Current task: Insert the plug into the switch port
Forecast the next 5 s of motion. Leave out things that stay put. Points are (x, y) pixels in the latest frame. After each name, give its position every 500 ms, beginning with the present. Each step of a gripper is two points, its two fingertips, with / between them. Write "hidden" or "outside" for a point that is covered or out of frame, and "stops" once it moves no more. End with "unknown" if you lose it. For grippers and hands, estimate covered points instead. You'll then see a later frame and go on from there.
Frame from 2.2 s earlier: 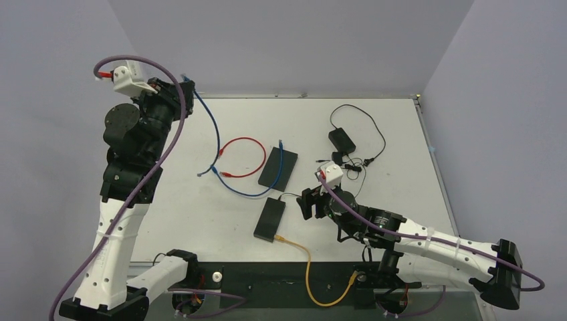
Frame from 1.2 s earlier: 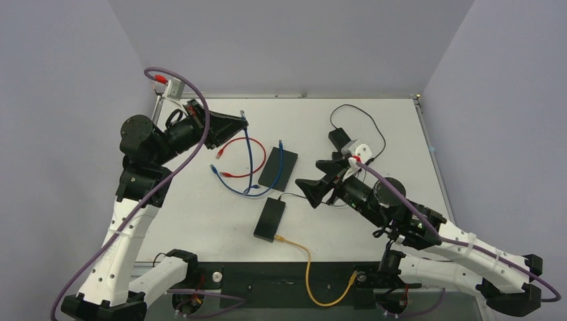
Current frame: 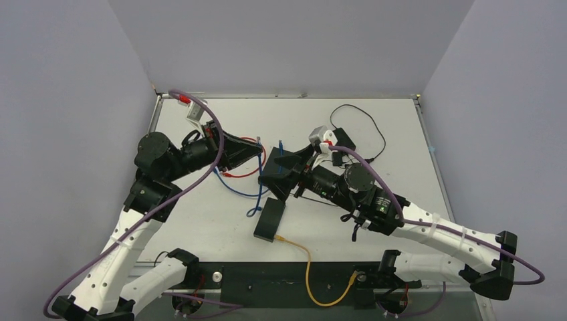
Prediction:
blue ethernet cable: (260, 182) (257, 182) (259, 183) (267, 186) (287, 188) (318, 190) (316, 216) (312, 237) (303, 236) stops
robot's left gripper: (260, 145)/(261, 146) (254, 143)/(256, 143) (250, 144)/(252, 143) (249, 144)/(252, 143) (249, 150)/(255, 151) (242, 144)/(248, 148) (257, 153)/(261, 158) (268, 170)/(269, 175) (266, 187)/(266, 194) (263, 196)/(262, 202) (263, 197)/(262, 202)
robot's right gripper: (259, 176)/(273, 159) (250, 166)/(267, 152) (249, 162)/(262, 153) (252, 160)/(254, 158) (277, 156)/(279, 155) (301, 163)/(303, 161) (312, 193)/(313, 190) (299, 220)/(299, 218) (284, 219)/(284, 217) (281, 216)/(281, 214) (280, 216)/(280, 214)

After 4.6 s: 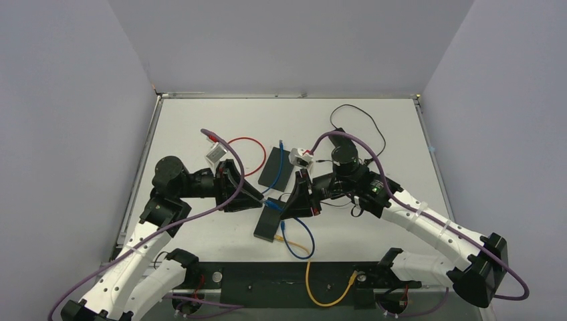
blue ethernet cable: (299, 236) (299, 237) (299, 237) (300, 236) (303, 231) (307, 223) (308, 220) (307, 223) (306, 224) (307, 223) (321, 218)
robot's left gripper: (263, 196)/(262, 202) (263, 197)/(262, 202) (264, 197)/(263, 201) (264, 197)/(264, 198) (265, 189)/(266, 190) (263, 180)/(263, 180) stops
robot's right gripper: (281, 216)/(280, 214) (280, 216)/(280, 214) (279, 216)/(278, 214) (279, 215)/(278, 210) (293, 196)/(300, 181) (288, 191)/(301, 169) (277, 201)/(284, 177) (271, 196)/(275, 180) (268, 196)/(270, 186) (268, 193)/(269, 189) (275, 189)/(277, 185)

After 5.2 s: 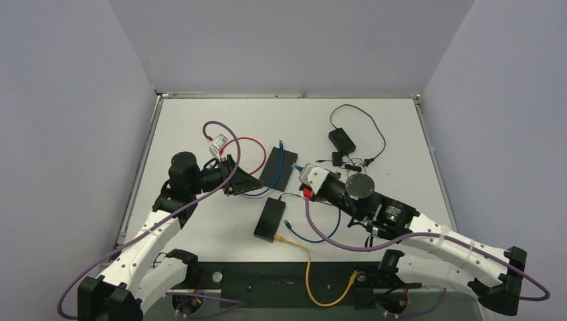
blue ethernet cable: (335, 213) (372, 223) (353, 248) (340, 248) (332, 257) (329, 263) stops
robot's left gripper: (261, 184)/(263, 182) (261, 183)/(263, 182) (255, 186)/(260, 184) (250, 199)/(256, 195) (251, 203)/(257, 198) (253, 205)/(259, 201) (257, 210)/(263, 206) stops
robot's right gripper: (301, 172)/(303, 168) (336, 174)/(339, 170) (312, 216)/(313, 212) (294, 222)/(295, 218) (287, 231)/(288, 228) stops

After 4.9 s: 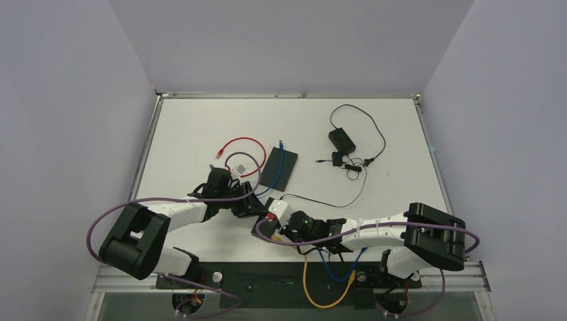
blue ethernet cable: (326, 265) (325, 265) (325, 265) (324, 265) (323, 265) (323, 265) (322, 265) (326, 263) (328, 261) (330, 259) (333, 253)
small black network switch: (268, 220) (268, 220) (267, 220) (266, 220) (265, 221) (265, 221) (266, 220) (268, 218) (267, 217) (265, 216) (279, 210)
yellow ethernet cable: (307, 281) (307, 282) (306, 282) (305, 283) (305, 283) (304, 283) (305, 282) (306, 280) (307, 277) (309, 273) (313, 261)
robot's left gripper: (260, 212)/(266, 209) (259, 210)/(265, 207) (259, 211)/(265, 208) (258, 212)/(265, 210) (257, 215)/(263, 212) (257, 215)/(262, 214) (259, 214)/(264, 213) (262, 211)/(266, 211) (262, 211)/(266, 210) (260, 214)/(265, 213) (248, 212)/(260, 209)
robot's right gripper: (283, 230)/(285, 227) (283, 231)/(285, 228) (283, 229)/(285, 226) (281, 231)/(283, 228) (279, 232)/(281, 228) (278, 231)/(280, 228) (279, 229)/(281, 226) (281, 226)/(283, 222) (281, 223)/(283, 220) (282, 222)/(284, 219) (281, 215)/(283, 212)

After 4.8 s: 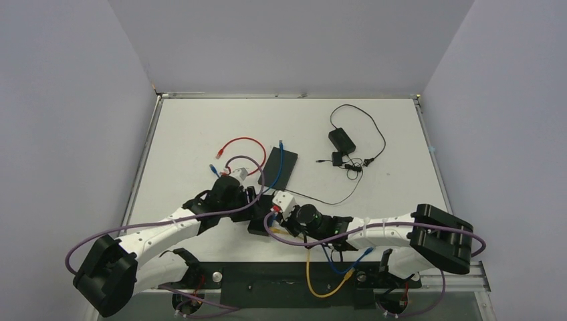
blue ethernet cable: (331, 258) (337, 242) (343, 226) (347, 206) (347, 179) (346, 174) stops
small black network switch: (263, 215) (313, 199) (363, 183) (406, 170) stops
yellow ethernet cable: (311, 270) (318, 242) (324, 213) (333, 183) (346, 162) (342, 163) stops
robot's left gripper: (253, 215)/(265, 213) (241, 206)/(255, 203) (242, 208)/(256, 204) (243, 212)/(256, 209) stops
robot's right gripper: (278, 219)/(280, 216) (301, 199)/(304, 197) (362, 176)/(366, 176) (400, 176)/(404, 178) (405, 173)/(407, 176) (392, 175)/(398, 182) (395, 159)/(407, 173) (375, 141)/(390, 149) (333, 128)/(349, 130) (328, 143)/(342, 143) (331, 150)/(345, 150)

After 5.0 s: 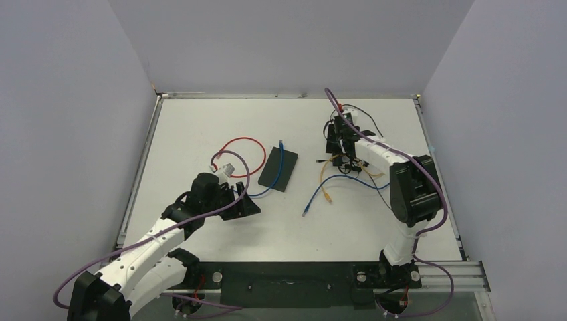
small black wall-plug adapter: (340, 160) (339, 160) (338, 159) (325, 151) (317, 145) (314, 144) (312, 151) (302, 152) (287, 150) (281, 146) (279, 144)
robot's left gripper: (246, 212)/(259, 209) (246, 212)/(259, 209) (246, 214)/(259, 211) (245, 213)/(258, 211) (244, 213)/(257, 211) (249, 207)/(261, 205) (263, 191)/(271, 193) (270, 185)/(277, 194) (277, 186)/(283, 200) (278, 186)/(284, 199) (282, 193)/(287, 202)
robot's right gripper: (331, 150)/(345, 151) (330, 157)/(343, 158) (332, 160)/(340, 161) (318, 149)/(326, 149) (309, 130)/(318, 130) (304, 139)/(313, 139) (306, 148)/(313, 146) (291, 153)/(297, 149) (276, 152)/(282, 147) (273, 148)/(278, 143) (270, 146)/(275, 141)

